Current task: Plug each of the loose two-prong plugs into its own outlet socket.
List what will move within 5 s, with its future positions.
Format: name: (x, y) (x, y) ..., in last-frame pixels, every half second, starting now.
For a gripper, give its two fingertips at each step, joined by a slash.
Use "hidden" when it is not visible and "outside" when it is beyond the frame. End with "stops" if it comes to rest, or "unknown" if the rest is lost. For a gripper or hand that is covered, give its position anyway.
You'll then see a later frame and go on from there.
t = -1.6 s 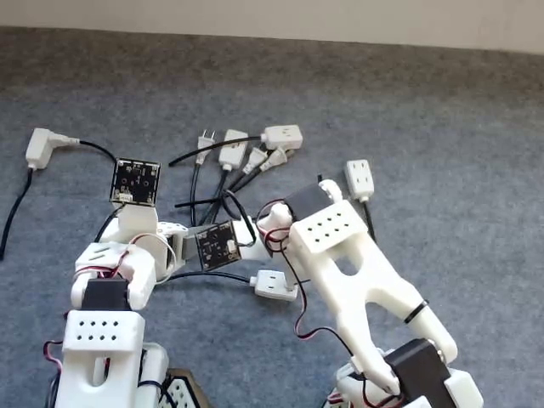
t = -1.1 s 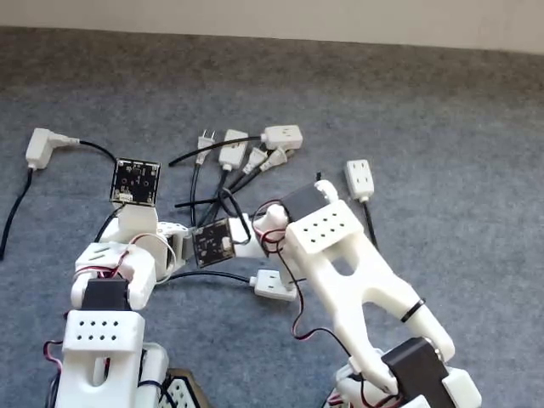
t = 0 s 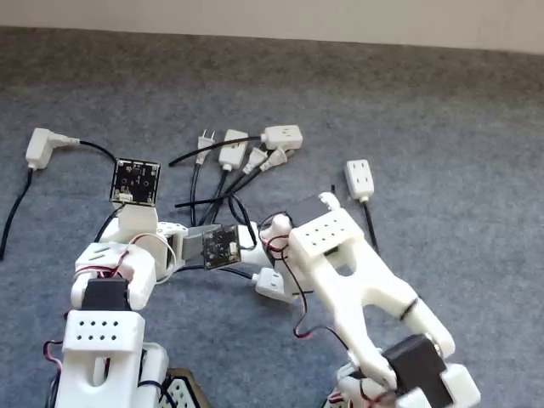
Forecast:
white outlet socket: (275, 285) (276, 271) (277, 263) (277, 263) (277, 263) hidden hidden hidden hidden (53, 185) (53, 185)
left gripper: (140, 225)/(214, 233) (165, 237)/(233, 255) (198, 246)/(248, 269) (242, 248)/(254, 271) (251, 235)/(243, 257) (207, 199)/(204, 218) (163, 162)/(165, 180) (117, 148)/(125, 163) (69, 166)/(86, 178) (48, 176)/(76, 189) (126, 163)/(156, 175)
right gripper: (284, 266)/(303, 269) (315, 214)/(339, 210) (347, 201)/(374, 194) (381, 246)/(405, 244) (399, 275)/(420, 274) (392, 277)/(413, 276) (386, 279)/(406, 278) (382, 280)/(401, 279) stops

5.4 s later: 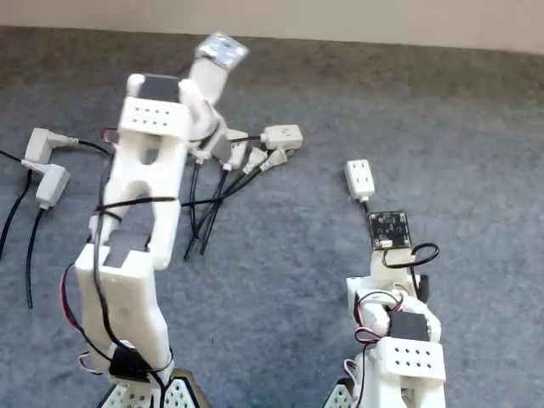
left gripper: (189, 153)/(221, 163) (224, 153)/(246, 164) (282, 132)/(302, 147) (177, 136)/(208, 146) (56, 153)/(103, 161) (36, 178)/(84, 186) (36, 183)/(78, 193) (37, 178)/(73, 187) (39, 171)/(68, 178) (53, 181)/(76, 186) (115, 257)/(132, 261)
right gripper: (382, 280)/(401, 279) (394, 279)/(413, 279) (432, 280)/(450, 286) (427, 259)/(446, 262) (367, 194)/(395, 189) (343, 183)/(377, 175) (344, 193)/(377, 186) (345, 198)/(375, 191) (346, 200)/(374, 193) (341, 214)/(366, 205) (315, 271)/(332, 253)

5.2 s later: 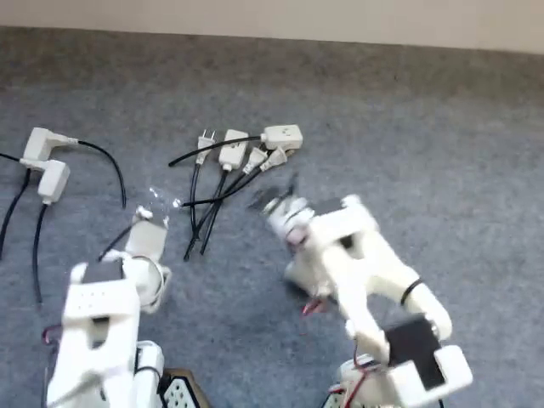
white two-prong plug: (205, 148) (205, 148) (205, 148) (205, 148) (205, 148) (205, 148) (205, 148) hidden hidden hidden (333, 258)
left gripper: (140, 287)/(155, 291) (143, 287)/(154, 291) (143, 288)/(156, 292) (137, 268)/(164, 274) (137, 211)/(174, 220) (158, 167)/(186, 174) (180, 164)/(210, 174) (187, 165)/(210, 177) (180, 160)/(194, 167) (238, 198)/(245, 209) (296, 236)/(296, 251)
right gripper: (304, 293)/(319, 272) (262, 323)/(269, 298) (263, 324)/(271, 297) (295, 301)/(312, 278) (349, 282)/(375, 271) (366, 304)/(393, 298) (367, 304)/(394, 298) (367, 305)/(394, 298) (367, 307)/(394, 300) (400, 301)/(426, 301) (434, 296)/(458, 302)

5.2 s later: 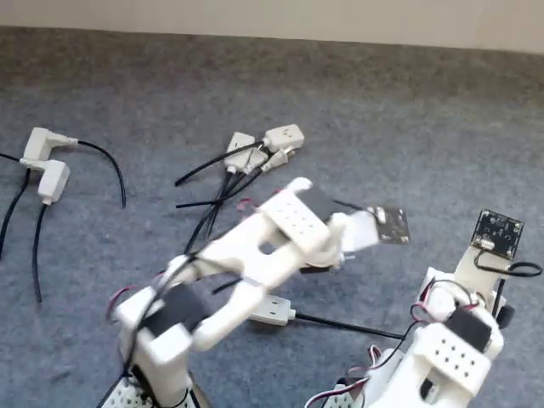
white two-prong plug: (333, 258) (337, 270) (337, 270) (337, 270) hidden hidden hidden hidden (265, 189) (258, 206) (261, 221)
left gripper: (320, 251)/(316, 268) (328, 247)/(325, 267) (213, 244)/(223, 258) (151, 277)/(166, 284) (141, 299)/(155, 304) (141, 299)/(156, 304) (141, 299)/(156, 304) (135, 279)/(158, 285) (137, 233)/(196, 247) (161, 214)/(238, 236) (172, 215)/(249, 236)
right gripper: (447, 293)/(471, 303) (436, 298)/(461, 304) (393, 270)/(413, 257) (355, 264)/(367, 239) (336, 276)/(340, 252) (328, 280)/(330, 262) (320, 277)/(324, 263) (303, 220)/(313, 212) (271, 180)/(286, 174) (248, 195)/(265, 188) (252, 220)/(267, 210)

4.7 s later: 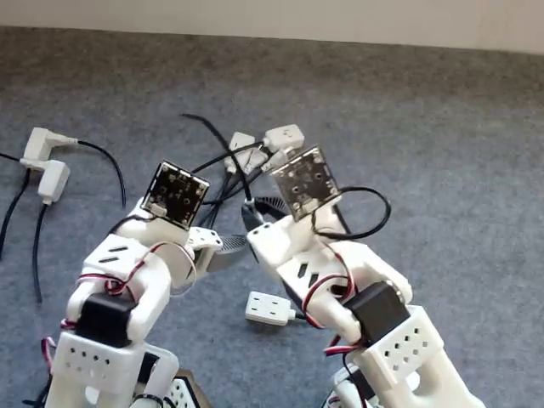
white two-prong plug: (253, 217) (265, 225) (266, 249) (263, 278) (271, 293) (263, 294) stops
left gripper: (174, 217)/(250, 240) (171, 213)/(248, 233) (130, 226)/(206, 231) (81, 244)/(152, 230) (52, 230)/(123, 213) (22, 192)/(90, 184) (28, 180)/(93, 187) (44, 185)/(110, 196) (40, 186)/(107, 196) stops
right gripper: (243, 207)/(259, 199) (259, 229)/(273, 218) (259, 248)/(273, 239) (256, 265)/(269, 261) (269, 274)/(285, 273) (286, 276)/(311, 277) (287, 275)/(315, 272) (268, 275)/(295, 265) (252, 278)/(277, 269) (253, 282)/(274, 275) (253, 283)/(273, 277)

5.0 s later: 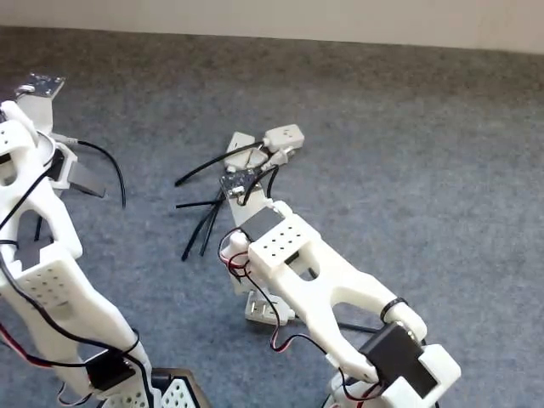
white two-prong plug: (260, 295) (260, 295) (260, 295) (272, 271) (320, 247) (319, 251) (311, 253) hidden (287, 217) hidden hidden
left gripper: (37, 187)/(104, 196) (36, 187)/(102, 196) (36, 187)/(102, 196) (35, 187)/(101, 197) (32, 189)/(98, 197) (22, 189)/(88, 193) (22, 189)/(88, 193) (58, 147)/(138, 154) (120, 166)/(230, 189) (148, 209)/(231, 245) (158, 216)/(230, 260)
right gripper: (253, 283)/(273, 277) (253, 283)/(270, 280) (253, 284)/(269, 281) (263, 260)/(278, 258) (309, 236)/(324, 232) (308, 240)/(322, 235) (301, 242)/(315, 238) (291, 205)/(305, 200) (271, 211)/(286, 206) (234, 231)/(247, 224) (212, 224)/(227, 218)

